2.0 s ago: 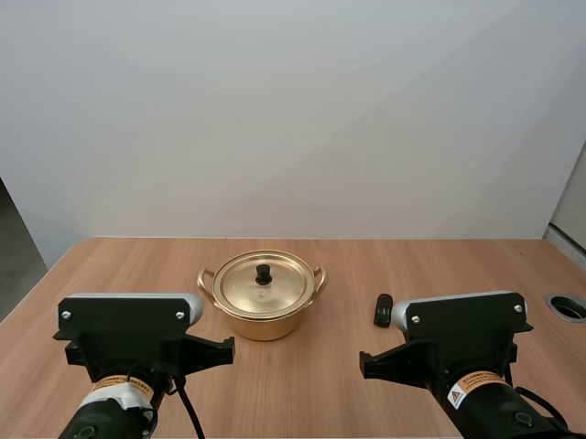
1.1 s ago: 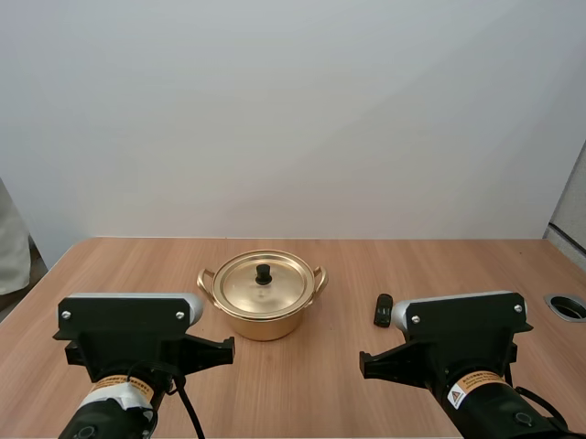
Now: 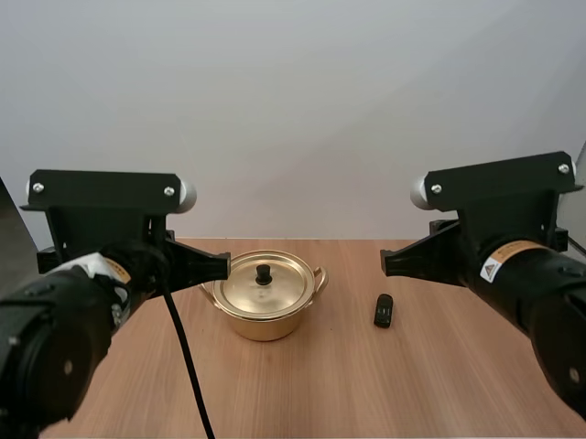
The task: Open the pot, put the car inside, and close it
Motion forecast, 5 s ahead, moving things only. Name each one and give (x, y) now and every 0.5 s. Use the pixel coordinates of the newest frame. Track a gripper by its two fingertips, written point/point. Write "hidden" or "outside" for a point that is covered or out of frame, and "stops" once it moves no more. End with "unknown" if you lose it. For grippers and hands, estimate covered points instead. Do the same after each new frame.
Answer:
gold pot lid with black knob: (264, 284) (264, 284) (264, 284) (264, 284) (264, 284) (264, 284) (264, 281) (260, 243) (250, 156) (238, 102) (233, 90)
robot's left gripper: (168, 239)/(168, 239) (206, 229)/(206, 229) (240, 218)/(273, 232) (254, 242)/(284, 259) (254, 259)/(283, 274) (257, 268)/(280, 281) (262, 271)/(274, 277) (264, 240)/(276, 247) (244, 140)/(259, 148) (226, 72)/(244, 84) (222, 67)/(241, 79)
robot's right gripper: (437, 228)/(437, 228) (428, 230)/(428, 230) (395, 264)/(437, 249) (393, 274)/(438, 256) (394, 274)/(438, 256) (393, 274)/(438, 256) (393, 275)/(438, 256) (388, 274)/(432, 258) (377, 274)/(418, 261) (366, 291)/(403, 281) (365, 302)/(403, 294)

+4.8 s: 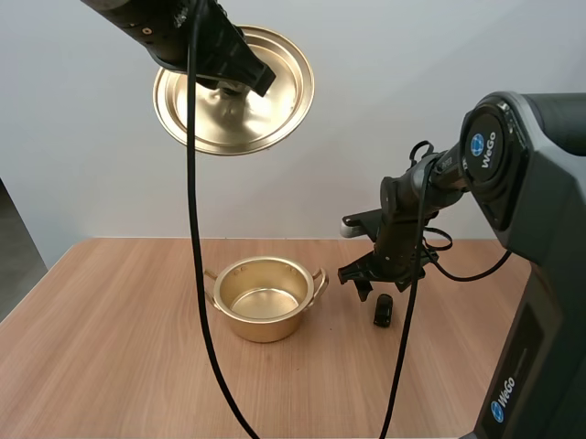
gold pot lid with black knob: (233, 90) (233, 90) (233, 90) (233, 90) (233, 90) hidden hidden hidden hidden hidden (246, 52)
black toy car: (384, 310) (384, 310) (384, 310) (384, 310) (385, 294) (364, 285) (325, 289) (287, 294) (265, 300) (255, 308) (255, 308)
robot's left gripper: (222, 67)/(241, 79) (222, 67)/(241, 79) (222, 67)/(241, 79) (222, 67)/(241, 79) (222, 67)/(241, 79) (213, 17)/(234, 29) outside outside outside outside (236, 6)/(257, 16)
robot's right gripper: (363, 296)/(400, 287) (362, 304)/(399, 298) (365, 311)/(403, 303) (366, 323)/(403, 315) (375, 319)/(393, 315) (369, 239)/(387, 234) (292, 252)/(308, 244) (268, 307)/(282, 298) (262, 307)/(284, 292) (280, 258)/(297, 248) (379, 169)/(380, 169)

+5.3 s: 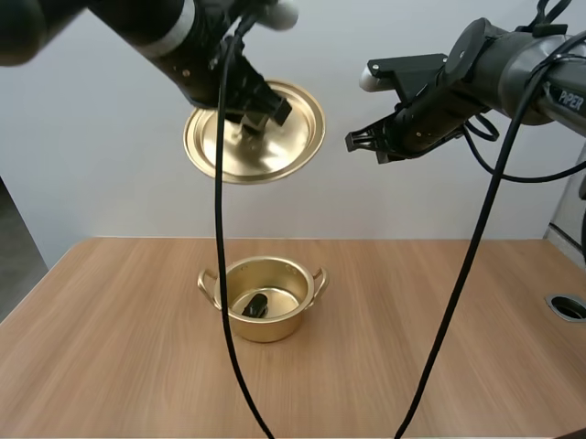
gold pot lid with black knob: (255, 131) (254, 254) (256, 264) (260, 274) (262, 281) stops
robot's left gripper: (246, 112)/(262, 121) (250, 236)/(263, 243) (252, 246)/(265, 253) (258, 262)/(270, 268) (260, 263)/(272, 269) (258, 264)/(277, 273) (250, 227)/(265, 235) (248, 97)/(249, 97) (188, 37)/(188, 37) (126, 65)/(127, 65) (111, 135)/(111, 135)
robot's right gripper: (384, 156)/(384, 156) (383, 150)/(384, 150) (384, 149)/(384, 149) (384, 148)/(384, 148) (385, 146)/(385, 146) (385, 146)/(385, 146) (386, 141)/(386, 141) (375, 135)/(375, 135) (381, 56)/(381, 56) (435, 69)/(435, 69) (450, 112)/(450, 112)

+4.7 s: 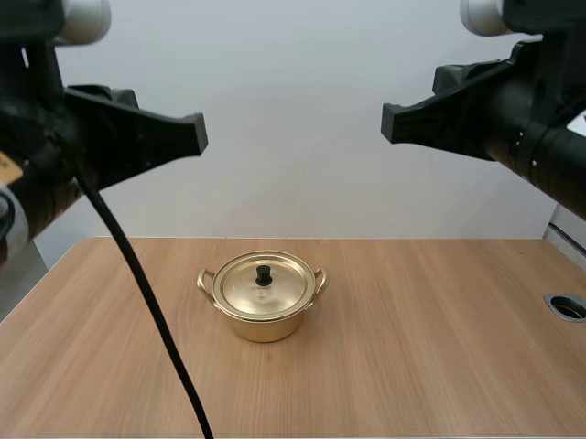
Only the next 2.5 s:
robot's left gripper: (123, 101)/(123, 101) (126, 156)/(126, 156) (172, 249)/(172, 249) (163, 307)/(163, 307) (162, 312)/(162, 312) (162, 312)/(162, 312)
robot's right gripper: (441, 77)/(441, 77) (437, 167)/(437, 167) (418, 267)/(418, 267) (394, 312)/(394, 312) (409, 325)/(409, 325) (417, 325)/(417, 325)

